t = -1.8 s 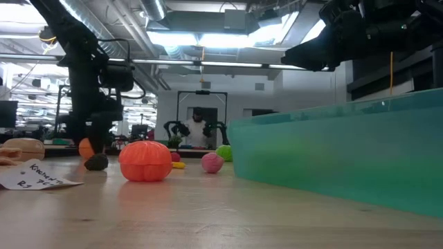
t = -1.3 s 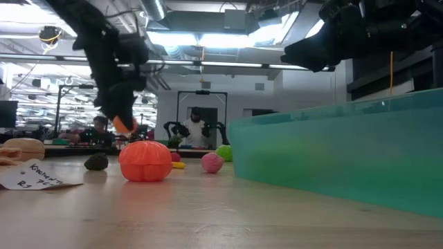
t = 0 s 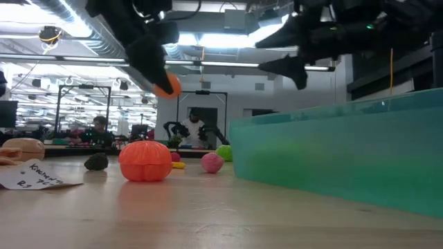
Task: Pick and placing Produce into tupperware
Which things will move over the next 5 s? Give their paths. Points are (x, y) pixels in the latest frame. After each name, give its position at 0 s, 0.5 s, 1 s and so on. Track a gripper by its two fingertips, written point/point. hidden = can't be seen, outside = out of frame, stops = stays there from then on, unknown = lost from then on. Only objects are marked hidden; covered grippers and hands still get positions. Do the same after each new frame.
orange toy fruit: (167, 85) (185, 87) (187, 83) (190, 78) (191, 75) (192, 75) (197, 74) stops
robot's left gripper: (171, 95)/(171, 94) (187, 95)/(186, 95) (193, 90)/(190, 89) (194, 85)/(192, 84) (193, 86)/(190, 85) (192, 86)/(191, 85) (200, 90)/(197, 89) (206, 80)/(203, 79) (206, 81)/(203, 79) (203, 82)/(200, 81) (203, 82)/(200, 82)
robot's right gripper: (256, 46)/(257, 66) (232, 44)/(234, 65) (221, 53)/(224, 75) (218, 52)/(220, 74) (219, 49)/(220, 72) (219, 43)/(220, 79) (216, 45)/(220, 80) (210, 52)/(216, 88) (196, 46)/(201, 83) (193, 50)/(198, 83) (194, 50)/(198, 85)

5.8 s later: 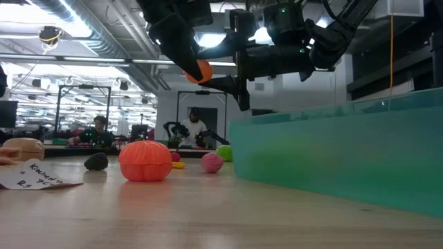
orange toy fruit: (198, 71) (198, 64) (198, 57) (230, 55) (264, 47) (290, 42) (301, 44) (327, 41) (356, 42) (388, 40) (418, 46)
robot's left gripper: (203, 82)/(200, 81) (198, 76)/(194, 75) (183, 65)/(180, 63) (169, 64)/(168, 60) (178, 52)/(173, 40) (180, 40)/(173, 26) (180, 39)/(172, 25) (179, 40)/(172, 26) (179, 40)/(172, 26) stops
robot's right gripper: (195, 55)/(197, 80) (195, 51)/(197, 75) (199, 44)/(198, 68) (229, 44)/(227, 65) (275, 34)/(268, 51) (292, 36)/(282, 48) (305, 39)/(293, 53) (332, 35)/(315, 48) (366, 41)/(345, 56) (409, 35)/(377, 64) outside/(404, 69)

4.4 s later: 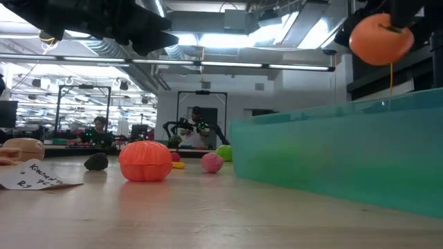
orange toy fruit: (381, 39) (414, 41) (436, 66) (433, 108) (435, 138) (442, 163) stops
robot's left gripper: (179, 41)/(172, 27) (179, 43)/(171, 29) (179, 43)/(171, 29) (178, 40)/(168, 24) (177, 39)/(167, 23) (177, 39)/(167, 23) (177, 39)/(167, 23) (177, 39)/(167, 24) (176, 43)/(166, 28) (178, 47)/(170, 34) (175, 69)/(172, 61)
robot's right gripper: (401, 29)/(371, 57) outside/(401, 66) outside/(421, 91) outside/(416, 138) outside/(404, 156) outside/(400, 157) outside/(384, 100) (332, 43)/(306, 65) (278, 46)/(267, 66) (261, 62)/(261, 73) (256, 69)/(261, 79)

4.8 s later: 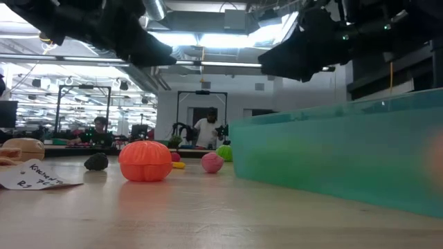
robot's left gripper: (176, 62)/(172, 53) (173, 74)/(170, 66) (170, 79)/(166, 74) (168, 83)/(164, 78) (168, 83)/(164, 78) (168, 83)/(163, 79) (166, 86)/(161, 82) (167, 86)/(161, 82) (166, 86)/(161, 82) (164, 90)/(158, 87) (163, 91)/(157, 88)
robot's right gripper: (258, 62)/(260, 72) (248, 69)/(251, 78) (240, 71)/(244, 79) (229, 101)/(233, 107) (229, 101)/(233, 107) (228, 101)/(233, 106) (229, 102)/(232, 106) (229, 105)/(232, 110) (225, 124)/(226, 128) (223, 124)/(226, 127) (227, 136)/(230, 138)

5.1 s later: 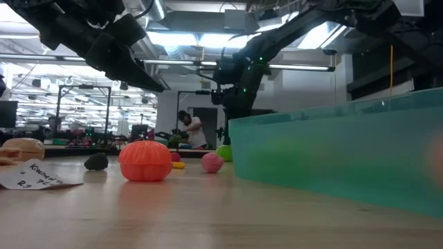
green toy cabbage: (225, 154) (225, 154) (225, 154) (225, 154) (225, 154) (225, 154) (225, 150) (226, 134) (230, 106) (246, 88) (281, 64)
robot's right gripper: (226, 138)/(230, 141) (223, 142)/(227, 144) (222, 154)/(226, 155) (219, 153)/(224, 154) (221, 154)/(225, 154) (221, 154)/(225, 154) (220, 154)/(225, 154) (220, 134)/(225, 135) (224, 104)/(228, 106) (238, 87)/(243, 91) (274, 59)/(273, 66)

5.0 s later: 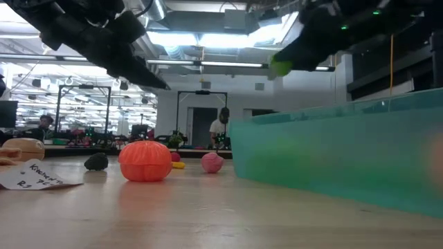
green toy cabbage: (281, 64) (307, 48) (314, 39) (323, 33) (317, 37) (316, 71) (319, 73) hidden hidden hidden hidden
robot's left gripper: (165, 87)/(159, 83) (174, 59)/(160, 50) (173, 50)/(156, 39) (173, 47)/(156, 36) (174, 46)/(156, 36) (172, 50)/(154, 40) (172, 50)/(154, 40) (172, 51)/(153, 42) (170, 56)/(151, 47) stops
robot's right gripper: (274, 59)/(273, 66) (304, 41)/(293, 52) (315, 30)/(298, 43) (327, 22)/(307, 40) (320, 30)/(303, 47) (317, 71)/(306, 81) (320, 72)/(309, 79) (316, 123)/(306, 120) (310, 150)/(306, 145) (311, 152)/(307, 148) (299, 108)/(296, 111)

